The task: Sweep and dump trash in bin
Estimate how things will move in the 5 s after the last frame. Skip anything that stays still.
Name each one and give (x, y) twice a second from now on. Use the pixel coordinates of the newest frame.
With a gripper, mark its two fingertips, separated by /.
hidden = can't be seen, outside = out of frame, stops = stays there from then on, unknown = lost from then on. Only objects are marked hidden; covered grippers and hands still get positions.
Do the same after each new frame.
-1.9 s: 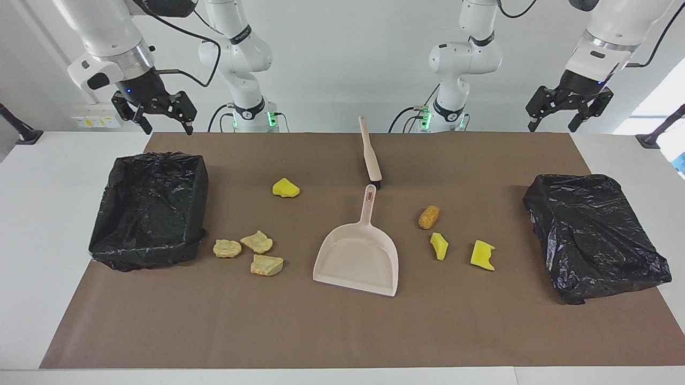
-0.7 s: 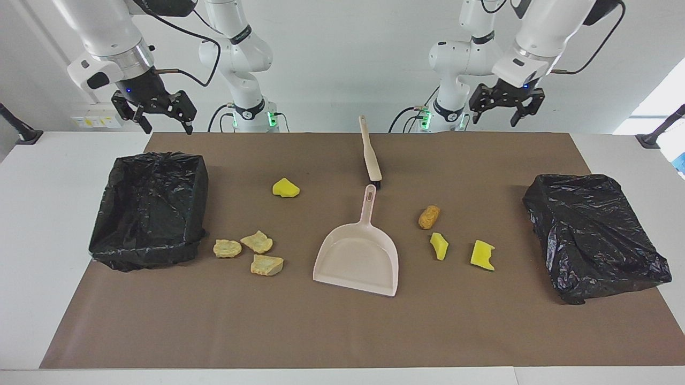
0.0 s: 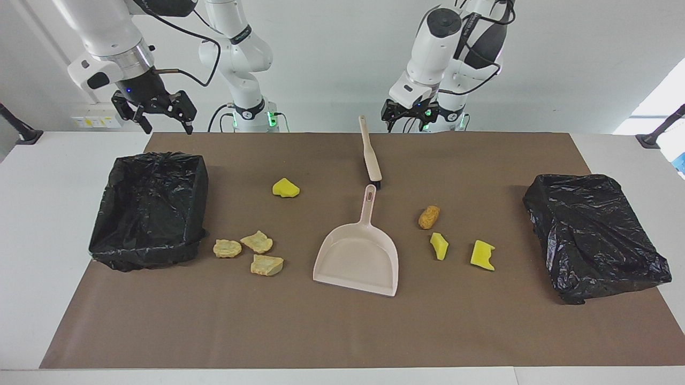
beige hand brush: (370, 154) (370, 154) (370, 154) (370, 156) (368, 159) (377, 166) (391, 171) (438, 187) (496, 229) (517, 255) (501, 251)
robot's left gripper: (392, 128)/(421, 130) (356, 129)/(381, 129) (349, 126)/(373, 127) (348, 131)/(372, 132) (358, 135)/(367, 136) (374, 141)/(381, 141) (408, 147)/(416, 148) (475, 173)/(483, 173) (508, 212)/(517, 213) (504, 220)/(514, 220) (481, 211)/(490, 213)
robot's right gripper: (151, 131)/(189, 132) (151, 131)/(189, 132) (151, 131)/(189, 132) (151, 131)/(189, 132) (151, 131)/(189, 132) (153, 132)/(191, 132) (203, 155)/(240, 156) (269, 187)/(302, 192) (319, 198)/(350, 204) (352, 207)/(381, 214) (358, 209)/(378, 214)

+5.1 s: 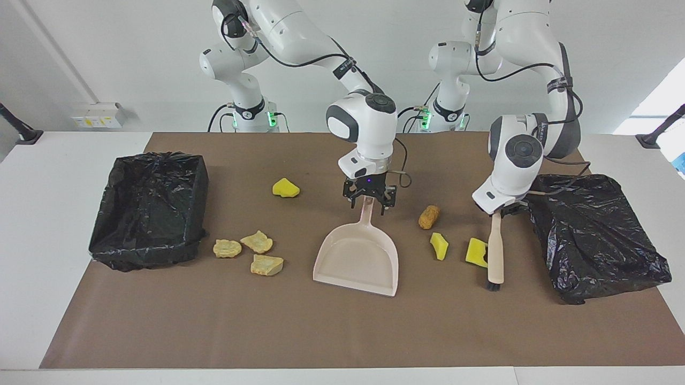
beige hand brush: (496, 250) (481, 242) (496, 242) (497, 241) (491, 240) (462, 227) (426, 218) (392, 207) (392, 199) (426, 197) (413, 189)
beige dustpan: (358, 252) (356, 250) (352, 241) (354, 234) (346, 230) (336, 218) (341, 219) stops
yellow and green sponge wedge: (439, 246) (438, 246) (437, 246) (437, 246) (437, 246) (429, 243) (395, 233) (362, 221) (346, 211) stops
notched yellow sponge piece: (477, 252) (460, 245) (461, 249) (461, 250) (461, 250) (448, 245) (410, 235) (376, 225) (358, 219) stops
orange-brown nugget: (429, 217) (429, 217) (429, 217) (429, 217) (429, 217) (426, 216) (410, 211) (387, 205) (393, 208) (406, 211) (399, 211)
robot's left gripper: (477, 208)/(486, 209) (477, 212)/(486, 212) (479, 213)/(487, 212) (474, 212)/(482, 210) (466, 205)/(474, 205) (446, 195)/(454, 195) (408, 187)/(416, 187) (376, 172)/(383, 174) (388, 172)/(396, 172) (413, 172)/(420, 170) (388, 164)/(396, 162)
robot's right gripper: (359, 210)/(377, 214) (357, 210)/(367, 211) (330, 194)/(340, 192) (311, 199)/(319, 193) (298, 201)/(302, 193) (298, 203)/(301, 195) (302, 206)/(305, 198) (305, 206)/(308, 199) stops

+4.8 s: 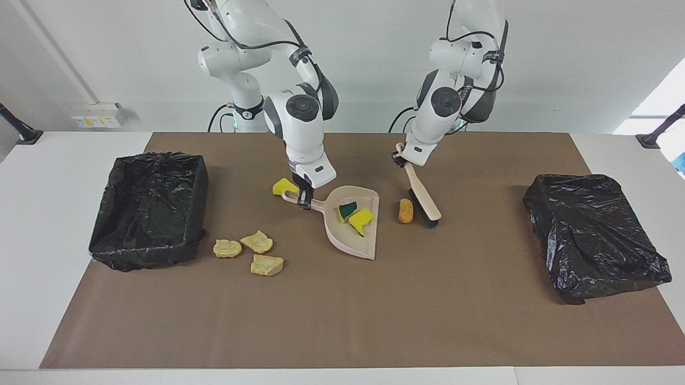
beige hand brush: (420, 189) (400, 189) (381, 189) (396, 197) (432, 202) (461, 201) (447, 196) (407, 187) (372, 180) stops
beige dustpan: (346, 218) (346, 218) (346, 218) (348, 218) (344, 213) (302, 204) (215, 195) (157, 192) (108, 189) (108, 188) (90, 169)
yellow and green sponge wedge: (347, 211) (344, 211) (341, 211) (342, 211) (338, 206) (294, 197) (209, 189) (153, 183) (106, 179) (112, 179) (103, 162)
notched yellow sponge piece: (361, 220) (354, 221) (347, 222) (348, 222) (344, 218) (302, 209) (214, 202) (158, 197) (111, 193) (116, 195) (105, 182)
orange-brown nugget: (406, 211) (386, 212) (367, 214) (365, 213) (361, 207) (320, 196) (236, 187) (182, 185) (136, 184) (149, 192) (170, 198)
robot's left gripper: (402, 167)/(409, 165) (369, 161)/(376, 160) (363, 161)/(370, 161) (397, 173)/(405, 172) (437, 169)/(446, 169) (462, 171)/(470, 171) (435, 165)/(443, 164) (368, 153)/(376, 152) (362, 154)/(370, 154) (360, 154)/(367, 154) (359, 160)/(383, 159)
robot's right gripper: (307, 209)/(309, 201) (307, 209)/(309, 201) (307, 209)/(309, 202) (310, 209)/(312, 202) (298, 207)/(299, 199) (243, 202)/(245, 193) (160, 196)/(163, 186) (76, 181)/(80, 171) (48, 178)/(52, 168) (30, 158)/(35, 149) (27, 143)/(34, 134)

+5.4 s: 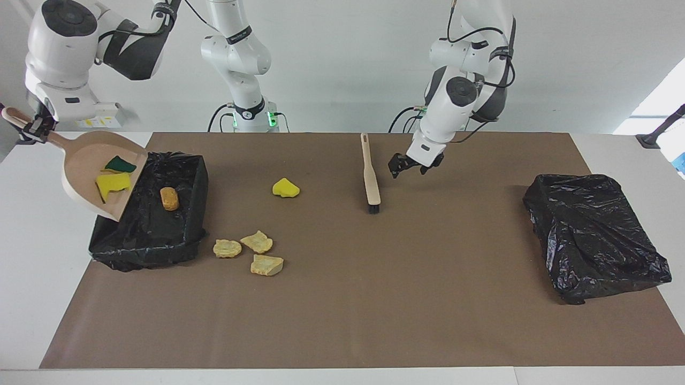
beige dustpan: (97, 170) (91, 165) (95, 168) (97, 165) (139, 170) (216, 201) (246, 217) (320, 243) (361, 260) (374, 266) (376, 264)
yellow and green sponge wedge: (120, 165) (116, 161) (138, 172) (147, 184) hidden (149, 190) stops
notched yellow sponge piece: (112, 184) (111, 182) (147, 206) (141, 201) stops
robot's left gripper: (394, 177)/(419, 174) (458, 173)/(487, 171) (507, 166)/(539, 166) (515, 152)/(549, 152) (517, 156)/(551, 156) (515, 153)/(550, 154) (519, 136)/(554, 137) stops
robot's right gripper: (39, 140)/(46, 131) (35, 134)/(41, 125) (41, 137)/(47, 128) (46, 133)/(52, 124) (103, 149)/(109, 141) (184, 170)/(194, 163) (252, 200)/(262, 196) (318, 205)/(328, 204) (362, 220)/(372, 220) (370, 216)/(387, 216) (367, 182)/(396, 183)

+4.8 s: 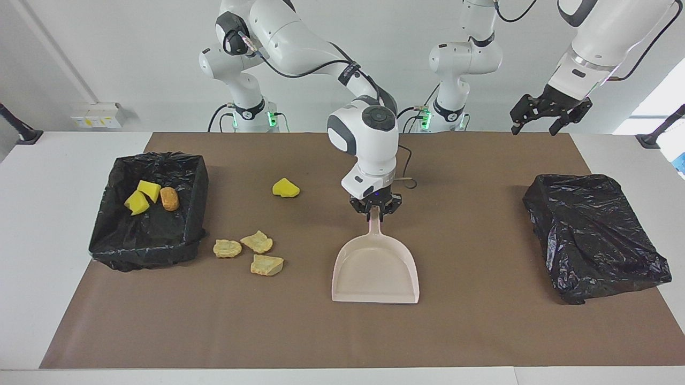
beige hand brush: hidden (370, 175) (370, 175) (364, 176) (351, 167) (324, 167) (270, 195) (212, 229) (233, 235) (267, 225) (274, 218)
rounded beige scrap: (227, 248) (227, 248) (227, 248) (227, 248) (227, 248) (227, 248) (227, 248) (228, 248) (239, 247) (278, 232) (296, 226)
pointed beige scrap: (257, 242) (257, 242) (257, 242) (257, 242) (257, 242) (257, 242) (257, 242) (257, 242) (262, 240) (294, 224) (310, 215)
blocky beige scrap: (267, 265) (267, 265) (267, 265) (267, 265) (267, 265) (267, 265) (267, 265) (267, 265) (267, 265) (299, 258) (313, 255)
robot's left gripper: (516, 132)/(551, 133) (516, 133)/(551, 133) (515, 133)/(551, 133) (515, 135)/(550, 135) (511, 157)/(548, 157) (453, 197)/(487, 196) (389, 211)/(421, 213) (367, 214)/(397, 218) (352, 212)/(381, 217) (365, 214)/(380, 216) (382, 213)/(392, 215)
robot's right gripper: (368, 201)/(396, 202) (362, 167)/(389, 168) (353, 153)/(378, 153) (359, 153)/(368, 154) (353, 143)/(361, 144) (311, 137)/(319, 138) (253, 163)/(261, 163) (205, 196)/(215, 195) (222, 207)/(231, 206) (264, 193)/(271, 190) (251, 189)/(259, 186)

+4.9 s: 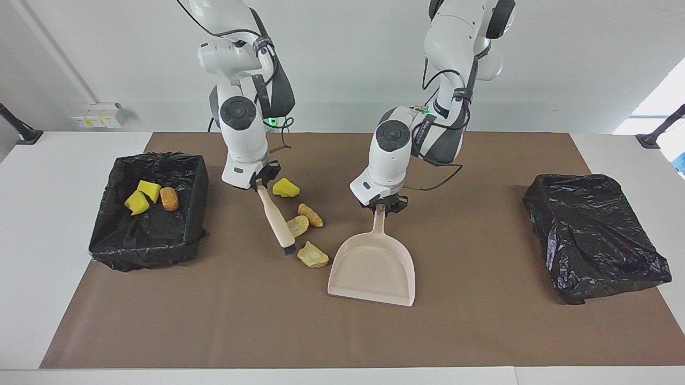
beige hand brush: (275, 218) (271, 218) (260, 214) (270, 193) (284, 181) (302, 188) (301, 200) (279, 218) (287, 225) (349, 207) (363, 194)
beige dustpan: (374, 265) (379, 263) (410, 246) (418, 234) (422, 225) (422, 222) (418, 218) (408, 217) stops
yellow sponge chunk: (286, 188) (286, 188) (286, 188) (292, 188) (302, 190) (319, 197) (326, 202) (326, 202) (326, 202) (333, 198) (335, 197)
rounded beige scrap: (296, 226) (295, 226) (295, 226) (295, 226) (295, 226) (298, 228) (303, 232) (303, 230) (304, 230) (362, 212) (389, 212)
pointed beige scrap: (310, 215) (310, 215) (310, 215) (310, 215) (310, 215) (314, 219) (319, 224) (319, 224) (320, 224) (373, 205) (398, 202)
blocky beige scrap: (312, 255) (314, 255) (314, 255) (314, 255) (314, 255) (314, 255) (314, 255) (314, 255) (314, 255) (350, 250) (360, 249)
robot's left gripper: (376, 214)/(386, 215) (417, 205)/(428, 209) (456, 190)/(465, 196) (465, 192)/(472, 199) (461, 196)/(467, 203) (466, 199)/(471, 206) (468, 199)/(472, 207) (450, 198)/(454, 205) stops
robot's right gripper: (255, 190)/(263, 187) (245, 192)/(253, 190) (249, 169)/(258, 168) (275, 145)/(283, 146) (296, 149)/(302, 151) (321, 162)/(328, 165) (307, 162)/(315, 164) (267, 186)/(275, 185) (293, 193)/(300, 191) (342, 176)/(350, 174) (360, 163)/(367, 160)

